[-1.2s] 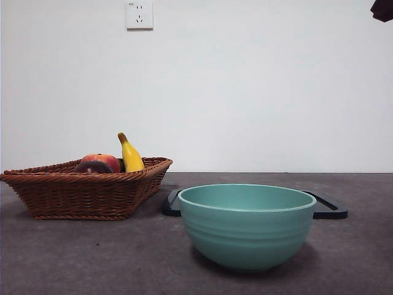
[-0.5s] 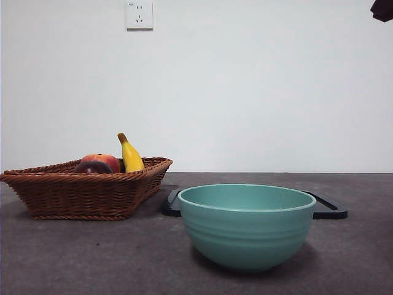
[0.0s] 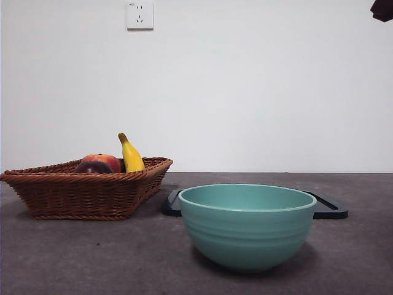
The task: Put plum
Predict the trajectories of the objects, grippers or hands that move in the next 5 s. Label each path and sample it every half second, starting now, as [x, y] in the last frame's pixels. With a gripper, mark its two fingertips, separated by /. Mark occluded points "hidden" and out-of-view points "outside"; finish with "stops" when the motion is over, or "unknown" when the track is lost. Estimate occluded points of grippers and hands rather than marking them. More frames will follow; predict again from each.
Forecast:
black robot gripper: [373, 17]/[384, 22] [372, 16]/[384, 21] [359, 4]/[367, 9] outside outside outside outside outside outside outside outside

